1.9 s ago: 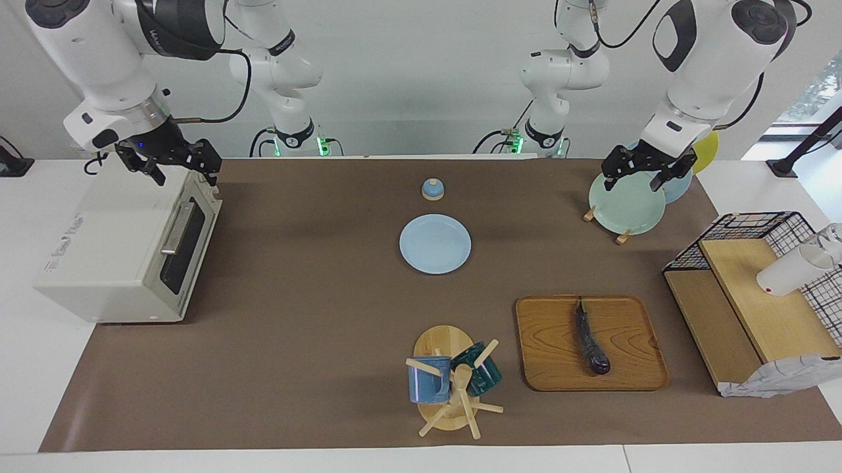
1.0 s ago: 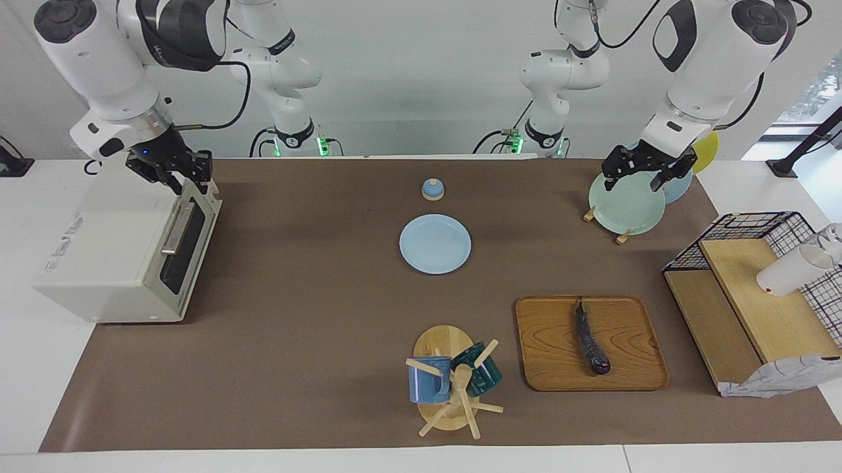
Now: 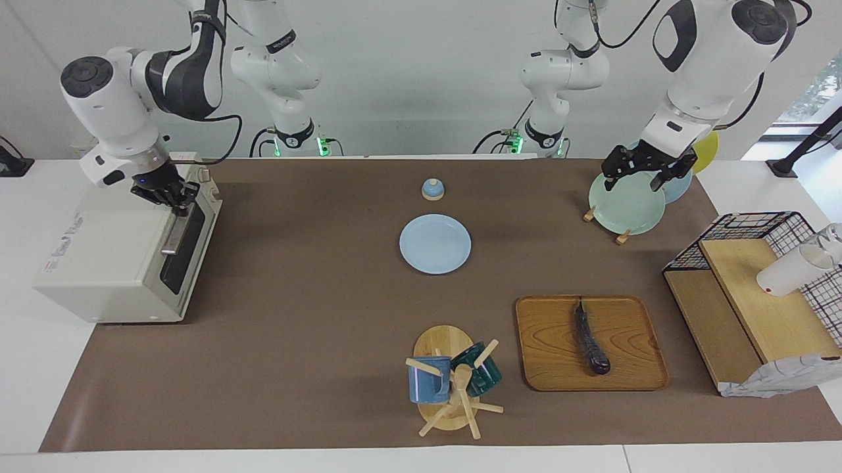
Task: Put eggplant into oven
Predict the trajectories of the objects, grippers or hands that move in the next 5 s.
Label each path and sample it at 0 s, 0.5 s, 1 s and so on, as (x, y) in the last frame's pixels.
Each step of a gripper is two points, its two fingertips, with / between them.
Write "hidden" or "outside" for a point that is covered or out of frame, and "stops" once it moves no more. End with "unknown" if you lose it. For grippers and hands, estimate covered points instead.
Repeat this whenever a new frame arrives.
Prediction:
dark purple eggplant: (591, 342) (591, 342) (591, 342) (591, 342) (591, 342) (591, 342) (593, 343) (541, 284) (453, 245) (441, 241) (427, 241)
oven door with glass window: (188, 247) (194, 249) (216, 257) (227, 266) stops
robot's left gripper: (611, 187)/(653, 187) (610, 187)/(652, 187) (598, 212)/(640, 214) (574, 293)/(614, 295) (568, 331)/(606, 333) (569, 332)/(598, 334) (584, 332)/(594, 333) (528, 266)/(539, 267) (441, 234)/(450, 234) (430, 233)/(439, 234) (461, 238)/(497, 240)
robot's right gripper: (181, 213)/(181, 213) (201, 216)/(201, 216) (251, 244)/(251, 244) (269, 263)/(269, 263) (280, 254)/(280, 254) (214, 194)/(222, 196) (209, 187)/(222, 188) (205, 186)/(241, 189) (205, 186)/(242, 189) (214, 188)/(248, 190) (233, 190)/(268, 190)

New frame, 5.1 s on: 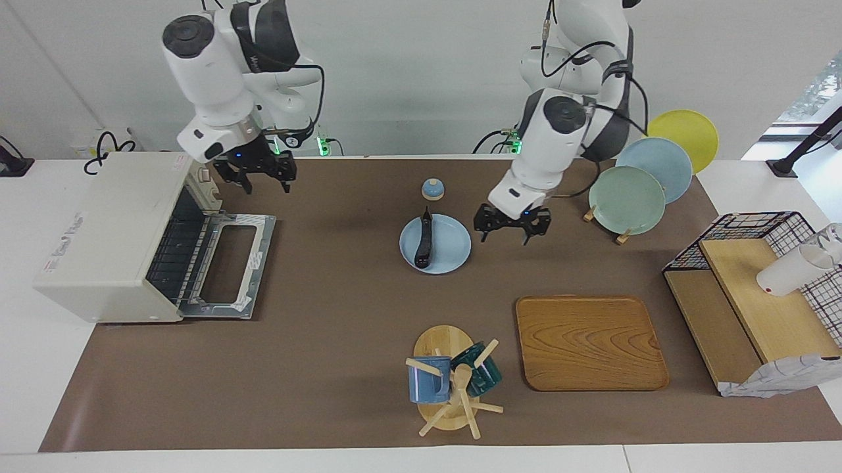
dark purple eggplant: (425, 242) (425, 242) (425, 242) (425, 242) (416, 239) (355, 233) (251, 233) hidden hidden (178, 242) (181, 240)
light blue plate: (435, 243) (435, 243) (435, 243) (435, 243) (426, 241) (364, 235) (254, 234) (178, 241) (173, 243) (181, 243) (182, 242)
robot's left gripper: (487, 241)/(524, 243) (589, 229)/(630, 229) (599, 197)/(642, 196) (596, 193)/(639, 193) (592, 191)/(635, 191) (588, 186)/(631, 187) (598, 179)/(641, 179) stops
robot's right gripper: (255, 192)/(290, 191) (409, 216)/(440, 214) (445, 236)/(472, 235) (449, 235)/(473, 232) (458, 233)/(463, 232) (416, 234)/(417, 234) (287, 224)/(289, 224) (208, 227)/(209, 227) (208, 233)/(210, 233) (208, 232)/(227, 230) (265, 263)/(265, 263)

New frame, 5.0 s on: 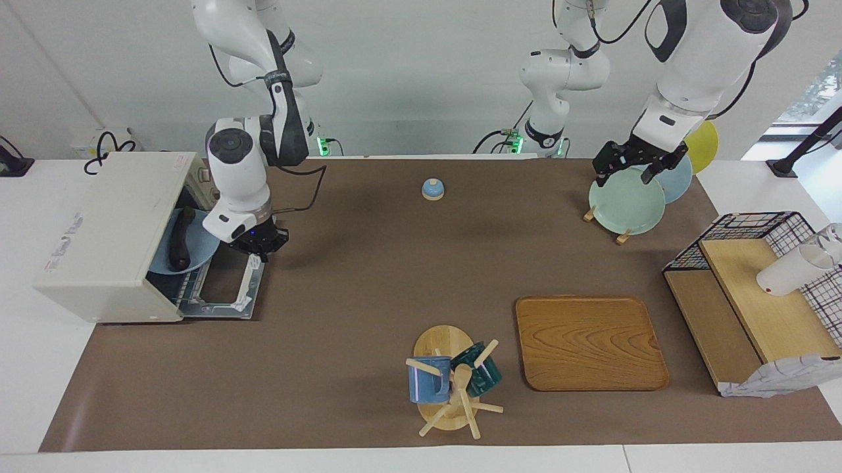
light blue plate: (182, 242) (183, 242) (185, 243) (185, 243) (185, 243) (184, 242) (164, 242) (157, 242) stops
oven door with glass window: (229, 267) (229, 267) (229, 267) (229, 267) (229, 267) (227, 264) (198, 252) (189, 247) stops
robot's right gripper: (264, 260)/(264, 260) (265, 267)/(265, 267) (266, 267)/(267, 267) (271, 270)/(271, 270) (270, 269)/(271, 269) (266, 265)/(268, 265) (223, 234)/(225, 234) (162, 191)/(167, 190) (137, 162)/(171, 160) (152, 172)/(204, 170) (156, 170)/(207, 168)

